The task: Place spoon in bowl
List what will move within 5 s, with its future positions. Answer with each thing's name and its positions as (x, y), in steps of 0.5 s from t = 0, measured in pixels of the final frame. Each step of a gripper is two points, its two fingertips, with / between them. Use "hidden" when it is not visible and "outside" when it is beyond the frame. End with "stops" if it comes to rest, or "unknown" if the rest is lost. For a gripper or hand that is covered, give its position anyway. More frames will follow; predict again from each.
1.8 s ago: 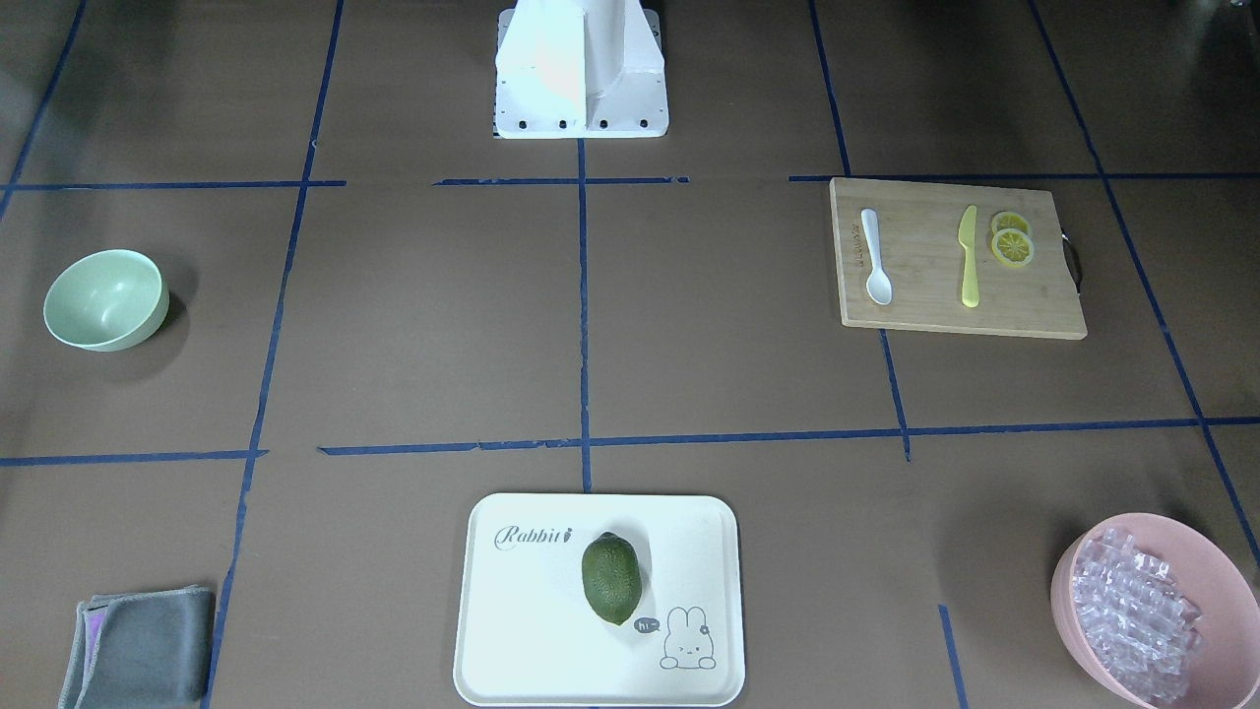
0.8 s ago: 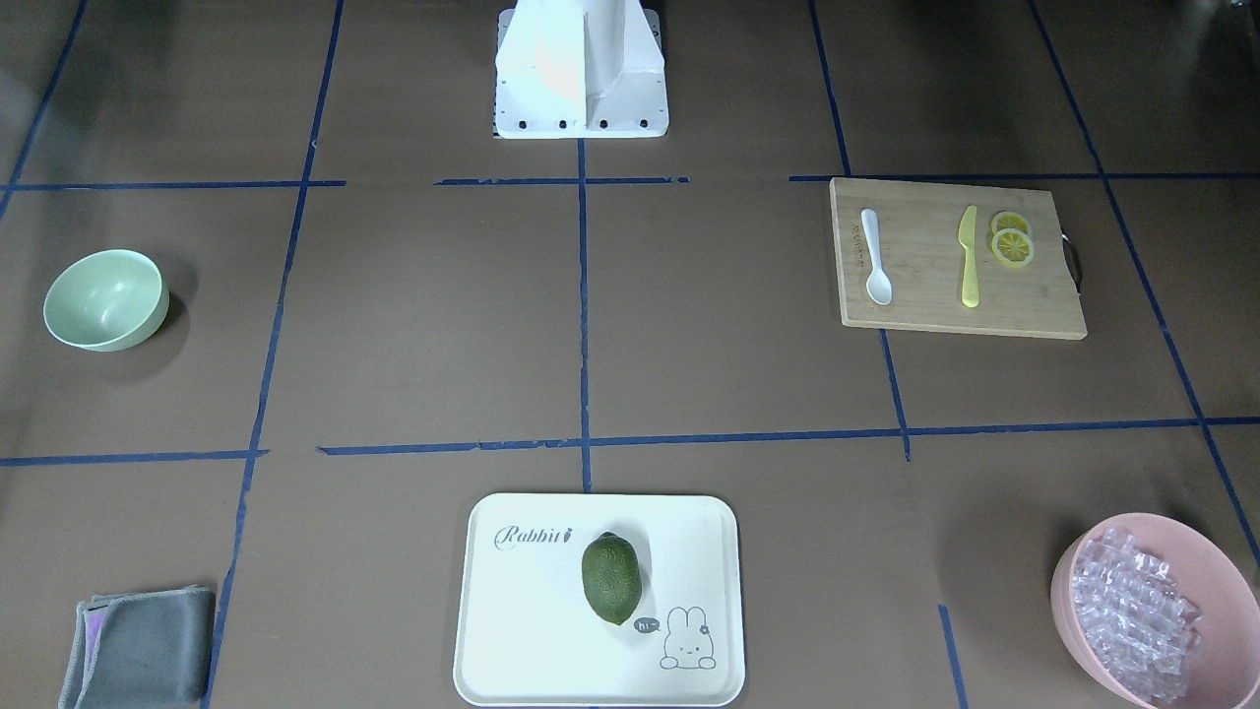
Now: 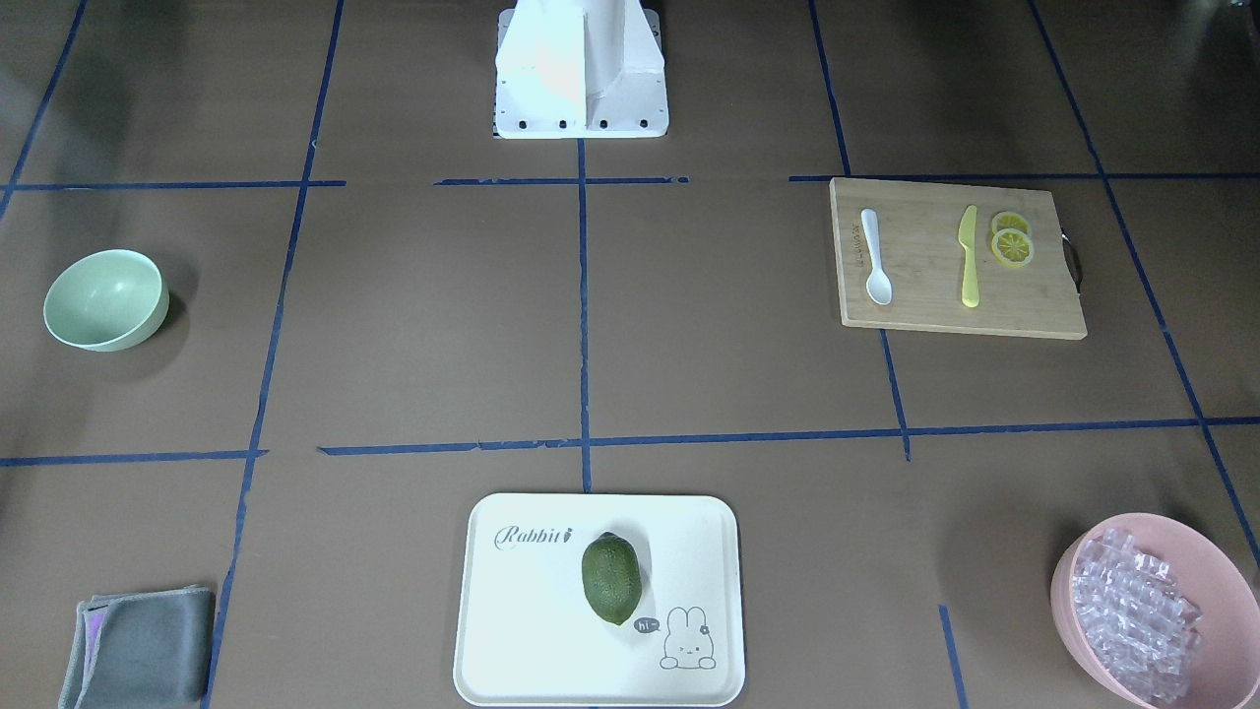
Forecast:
mint green bowl: (106, 301) (106, 301) (106, 301) (112, 298) (119, 293) (262, 287) (442, 282) (555, 290) (587, 303) stops
robot's left gripper: outside outside outside outside outside outside outside outside/(1248, 189) outside/(1231, 189) (1241, 220)/(1174, 206) (1074, 256)/(1010, 245)
robot's right gripper: outside (40, 285)/outside (51, 300)/outside (88, 314)/(35, 325) (80, 310)/(74, 311) (164, 299)/(161, 300) (403, 285)/(401, 285) (528, 297)/(525, 297) (544, 307)/(541, 307) (549, 305)/(531, 305) (503, 306)/(456, 304)

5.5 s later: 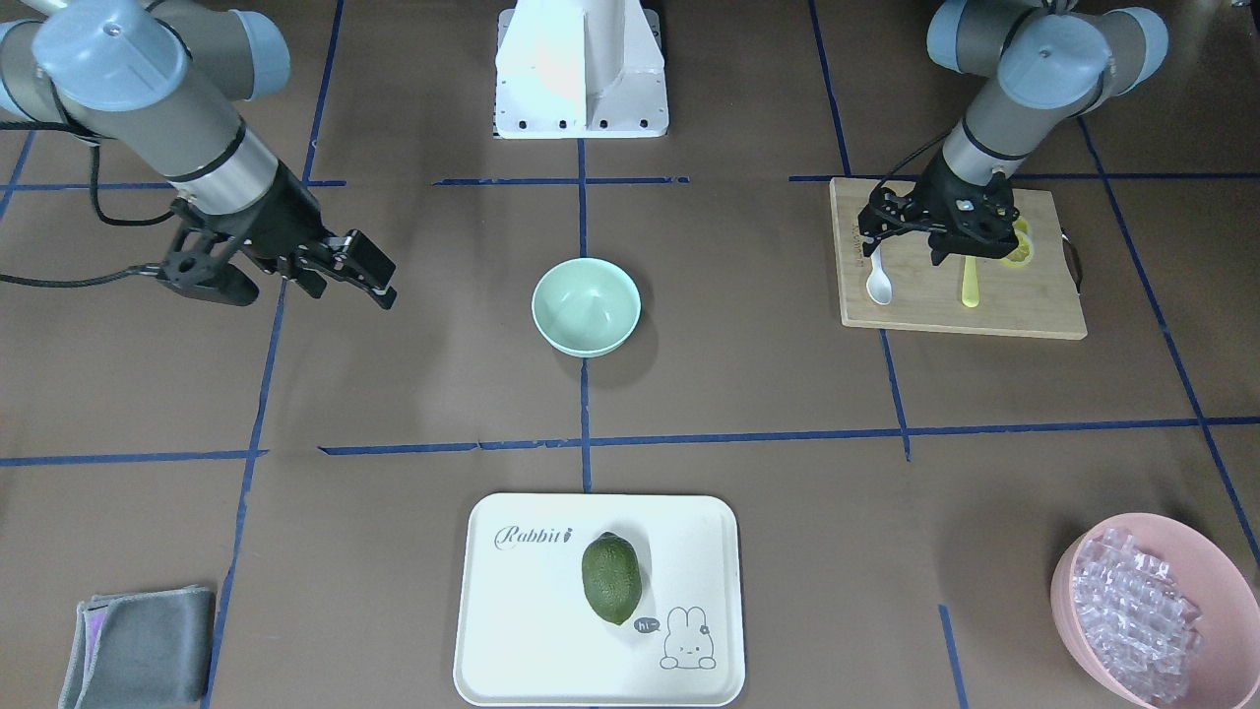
white plastic spoon: (876, 260) (876, 260) (876, 260) (873, 260) (857, 258) (842, 256) (705, 259) (636, 270) (591, 282) stops
robot's left gripper: (930, 263)/(868, 255) (914, 263)/(857, 256) (900, 263)/(855, 257) (887, 261)/(853, 257) (872, 258)/(861, 257) (844, 257)/(833, 255) (709, 258)/(697, 254) (606, 277)/(594, 272) (600, 280)/(588, 276) (616, 285)/(582, 273) (699, 298)/(637, 282)
robot's right gripper: (391, 303)/(327, 293) (364, 301)/(300, 291) (359, 301)/(294, 292) (358, 302)/(293, 292) (358, 302)/(293, 292) (354, 302)/(289, 293) (307, 306)/(239, 301) (277, 312)/(206, 309) (276, 312)/(205, 309) (277, 312)/(206, 309) (256, 311)/(183, 309)

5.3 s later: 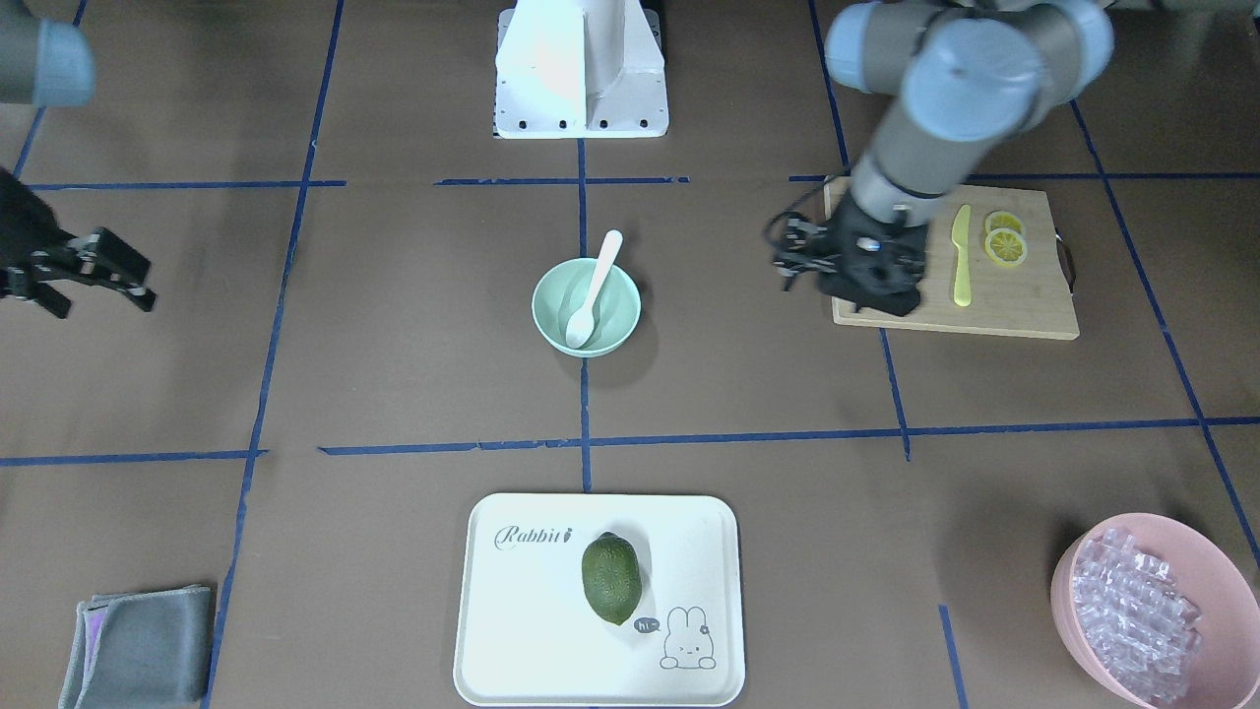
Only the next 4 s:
robot's left gripper: (851, 308)/(788, 288) (1168, 287)/(1097, 261) outside outside outside outside outside outside outside
robot's right gripper: (154, 306)/(76, 313) outside outside outside outside outside outside outside outside

